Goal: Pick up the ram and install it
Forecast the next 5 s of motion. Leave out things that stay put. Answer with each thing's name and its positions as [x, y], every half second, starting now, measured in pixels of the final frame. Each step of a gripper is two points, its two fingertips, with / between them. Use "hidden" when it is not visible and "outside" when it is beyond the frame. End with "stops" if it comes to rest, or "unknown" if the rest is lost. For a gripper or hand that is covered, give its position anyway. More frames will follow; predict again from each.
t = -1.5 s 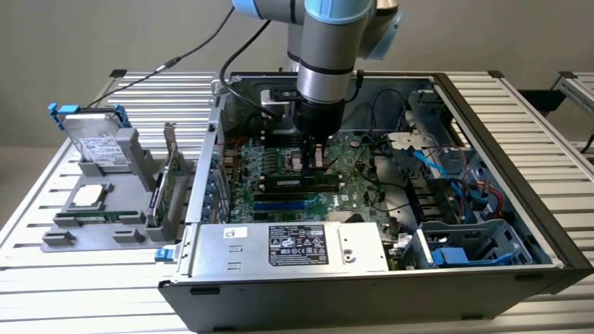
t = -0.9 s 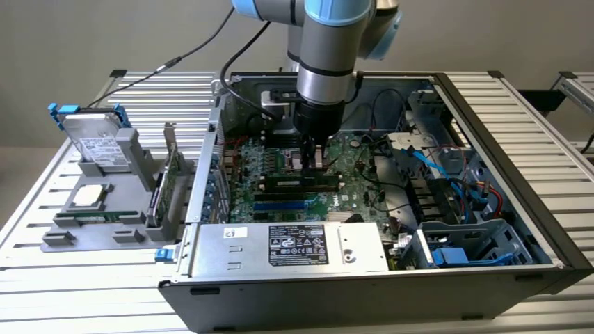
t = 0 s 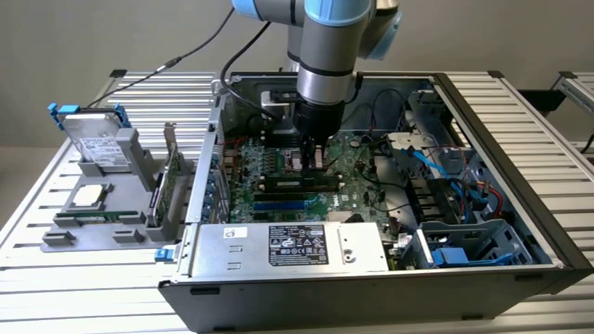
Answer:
gripper: [306, 182]/[306, 184] [305, 179]/[306, 187] [304, 173]/[307, 189] [304, 166]/[308, 187] [304, 162]/[308, 183] [304, 166]/[307, 180] [305, 170]/[306, 177] stops

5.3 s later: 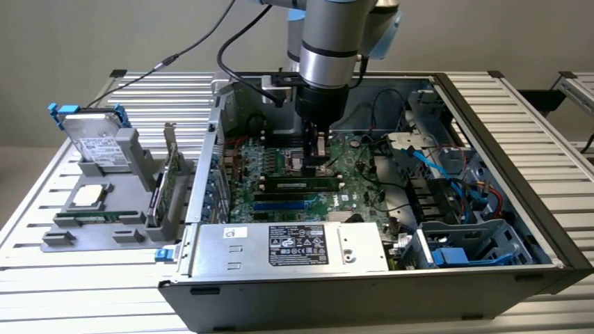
gripper: [307, 173]/[307, 173] [317, 173]/[317, 173] [325, 173]/[325, 173] [325, 175]/[325, 176] [325, 176]/[325, 176] [325, 176]/[325, 176] [325, 178]/[325, 178] stops

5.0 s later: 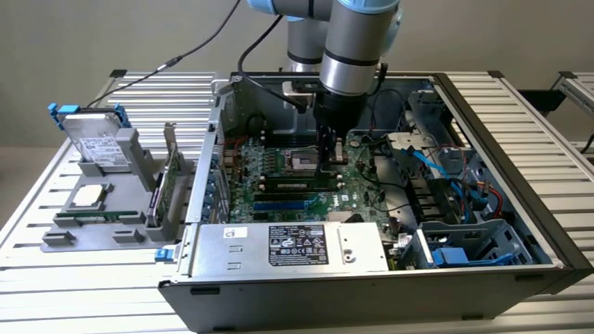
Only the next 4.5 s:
gripper: [320, 178]/[320, 178] [314, 178]/[314, 178] [308, 178]/[308, 178] [302, 178]/[302, 179] [298, 179]/[298, 179] stops

